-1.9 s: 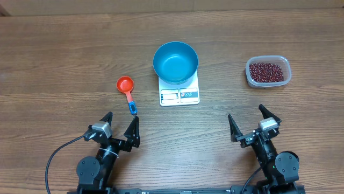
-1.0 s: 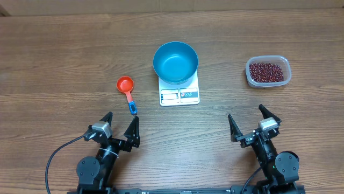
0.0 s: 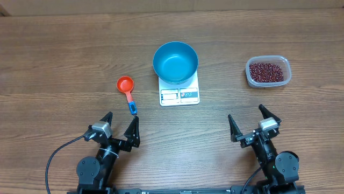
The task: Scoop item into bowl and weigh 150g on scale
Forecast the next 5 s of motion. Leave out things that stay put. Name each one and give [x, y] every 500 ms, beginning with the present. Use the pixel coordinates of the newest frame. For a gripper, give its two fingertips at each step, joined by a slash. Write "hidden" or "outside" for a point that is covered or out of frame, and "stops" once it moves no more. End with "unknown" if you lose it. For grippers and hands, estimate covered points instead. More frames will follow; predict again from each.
robot's left gripper: [113, 113]/[137, 117] [113, 113]/[137, 117] [112, 113]/[136, 117] [110, 112]/[134, 115] [106, 115]/[133, 117] [102, 99]/[130, 95] [113, 94]/[138, 90] [119, 102]/[140, 97] [122, 95]/[141, 89] [126, 96]/[138, 93] [127, 95]/[137, 93]

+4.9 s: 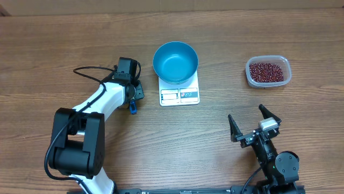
red scoop with blue handle: [128, 91] [128, 91] [128, 91] [131, 91] [130, 70] [150, 71] [177, 82] [178, 86] [179, 88] [179, 88] hidden
robot's left gripper: [127, 96]/[137, 93] [127, 96]/[136, 93] [128, 97]/[132, 96] [133, 97]/[136, 96] [132, 78]/[135, 77] [155, 80]/[158, 78] [182, 89]/[184, 86] stops
robot's right gripper: [231, 115]/[259, 105] [231, 115]/[259, 105] [231, 115]/[259, 105] [231, 115]/[259, 105] [230, 115]/[258, 106] [234, 112]/[247, 112] [235, 112]/[242, 113] [232, 115]/[239, 112] [224, 122]/[232, 114] [205, 111]/[218, 103] [187, 95]/[196, 90]

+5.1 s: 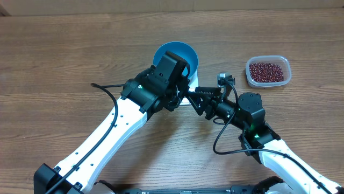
red scoop with blue handle: hidden hidden hidden hidden hidden [202, 85] [233, 85] [249, 89] [254, 90] stops
robot's left gripper: [183, 90]/[184, 87] [183, 90]/[184, 87] [183, 90]/[184, 87] [183, 90]/[184, 87] [177, 97]/[194, 75] [169, 71]/[199, 68] [171, 83]/[186, 84] [184, 94]/[184, 94] stops
robot's right gripper: [187, 93]/[195, 89] [186, 92]/[192, 89] [186, 93]/[189, 91] [186, 94]/[188, 93] [186, 95]/[186, 95] [210, 89]/[210, 89] [240, 92]/[240, 92] [253, 96]/[253, 96] stops

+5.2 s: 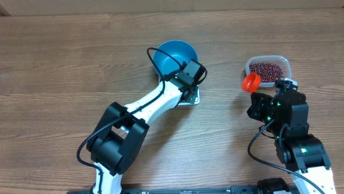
red scoop with blue handle: [254, 90] [254, 90] [254, 90] [254, 90] [254, 90] [254, 90] [254, 90] [251, 90] [247, 94] [245, 92] [252, 82]
robot's left gripper: [183, 93]/[183, 93] [182, 94]/[182, 94] [182, 93]/[182, 93] [182, 93]/[182, 93] [183, 93]/[183, 93] [181, 96]/[181, 96] [184, 78]/[184, 78] [162, 78]/[162, 78] [145, 74]/[172, 86] stops
robot's right gripper: [255, 95]/[255, 95] [255, 95]/[255, 95] [255, 95]/[255, 95] [255, 95]/[255, 95] [255, 95]/[255, 95] [255, 95]/[255, 95] [255, 95]/[255, 95] [252, 95]/[252, 95] [249, 98]/[249, 98] [242, 105]/[242, 105] [259, 81]/[259, 81]

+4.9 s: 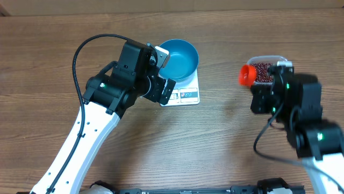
red scoop with blue handle: [252, 82] hidden hidden hidden hidden hidden [272, 74] [272, 74] [271, 74] [272, 74] [276, 74]
robot's right gripper: [254, 88]/[254, 88] [278, 72]/[278, 72] [281, 69]/[281, 69] [271, 74]/[271, 74] [263, 74]/[263, 74] [262, 75]/[262, 75] [268, 77]/[268, 77] [267, 77]/[267, 77] [267, 76]/[267, 76] [274, 76]/[274, 76] [280, 77]/[280, 77]

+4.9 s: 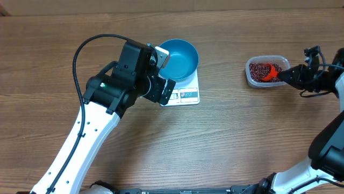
red scoop with blue handle: [275, 74] [278, 74] [277, 71] [262, 69] [237, 63] [200, 51] [189, 55] [190, 51] [187, 55] stops
robot's right gripper: [279, 76]/[279, 76] [286, 78]/[286, 78] [287, 75]/[287, 75] [281, 74]/[281, 74] [247, 68]/[247, 68] [212, 54]/[212, 54] [200, 57]/[200, 57] [199, 53]/[199, 53] [195, 58]/[195, 58] stops

